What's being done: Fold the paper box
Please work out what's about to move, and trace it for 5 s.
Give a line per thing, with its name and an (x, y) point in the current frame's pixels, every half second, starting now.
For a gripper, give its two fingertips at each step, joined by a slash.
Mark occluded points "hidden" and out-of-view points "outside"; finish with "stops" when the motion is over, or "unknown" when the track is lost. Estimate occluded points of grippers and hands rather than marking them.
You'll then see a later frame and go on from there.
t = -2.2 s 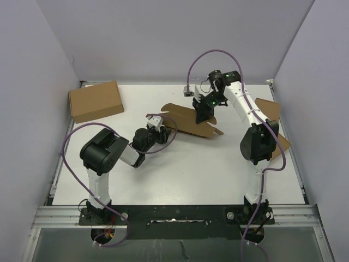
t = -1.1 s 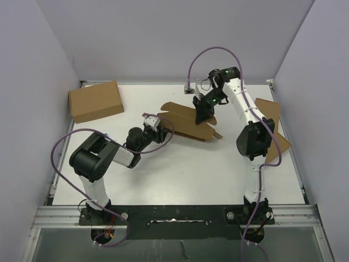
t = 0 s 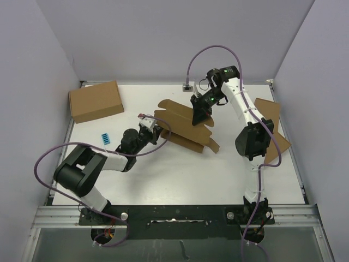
brown cardboard box with open lid: (184, 126) (183, 134) (183, 141) (182, 147) (181, 150) (180, 150) (180, 150) (181, 148) (182, 145) (183, 149) (183, 150)
robot's left gripper: (162, 127)/(163, 127) (157, 136)/(158, 136) (157, 143)/(158, 143) (157, 147)/(160, 148) (155, 153)/(159, 154) (154, 155)/(156, 156) (152, 155)/(158, 158) (151, 146)/(161, 150) (138, 141)/(148, 142) (141, 140)/(152, 142) (148, 141)/(156, 145)
robot's right gripper: (193, 124)/(193, 124) (192, 129)/(192, 128) (190, 135)/(190, 134) (191, 137)/(192, 137) (190, 139)/(190, 138) (190, 140)/(190, 140) (190, 138)/(190, 137) (189, 137)/(190, 136) (190, 133)/(190, 132) (188, 136)/(187, 135) (186, 135)/(185, 134)

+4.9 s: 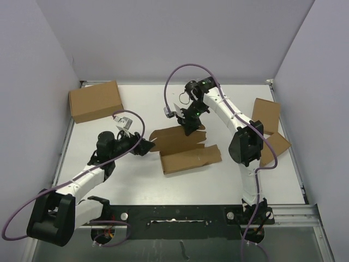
robot's left gripper: (146, 139)/(154, 143) (157, 142)/(159, 144) (160, 143)/(160, 144) (161, 145)/(161, 145) stops
robot's right gripper: (186, 135)/(186, 134) (185, 137)/(184, 135) (186, 137)/(185, 132) (204, 133)/(203, 119) (212, 128)/(212, 126) (205, 129)/(205, 128) (206, 129)/(207, 127) (206, 130)/(207, 129) (202, 132)/(202, 131) (202, 132)/(202, 130) (204, 129)/(204, 128)

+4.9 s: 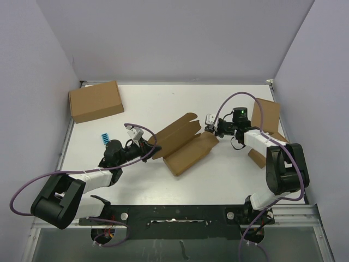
robot's right gripper: (204, 129)/(205, 128) (201, 131)/(201, 130) (200, 137)/(200, 136) (195, 142)/(195, 141) (192, 143)/(192, 142) (190, 143)/(190, 142) (190, 142)/(190, 141) (206, 140)/(206, 133) (212, 148)/(213, 147) (208, 148)/(209, 147) (204, 147)/(204, 146)

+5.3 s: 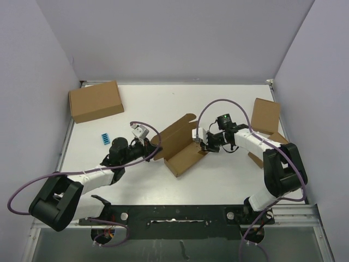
robot's right gripper: (202, 150)/(202, 149) (201, 160)/(200, 158) (209, 149)/(209, 145) (211, 158)/(209, 146) (207, 164)/(205, 154) (203, 160)/(203, 159) (212, 154)/(211, 138) (219, 144)/(225, 137) (218, 139)/(219, 138) (218, 134)/(218, 133) (207, 137)/(208, 136)

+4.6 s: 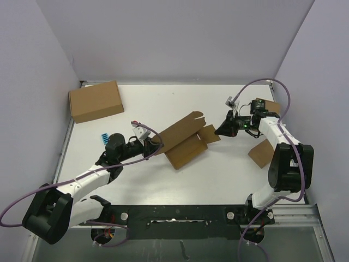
brown cardboard box with open lid: (184, 140) (181, 142) (181, 145) (181, 145) (180, 146) stops
robot's right gripper: (215, 133)/(215, 132) (206, 139)/(207, 138) (203, 142)/(204, 139) (203, 141)/(202, 138) (202, 140)/(201, 139) (198, 144)/(198, 144) (200, 147)/(201, 146) (198, 148)/(200, 143) (197, 147)/(198, 144) (199, 145)/(200, 144) (200, 147)/(204, 138)

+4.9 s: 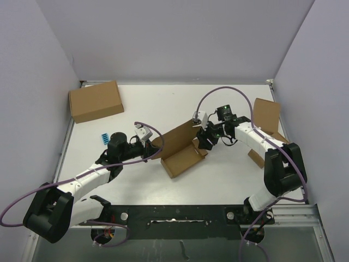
robot's right gripper: (199, 147)/(203, 138) (201, 149)/(205, 143) (197, 150)/(200, 145) (195, 151)/(198, 146) (194, 150)/(198, 145) (195, 151)/(198, 146) (195, 151)/(198, 146) (194, 151)/(198, 146) (198, 146)/(198, 145) (198, 145)/(199, 143) (198, 146)/(200, 143)

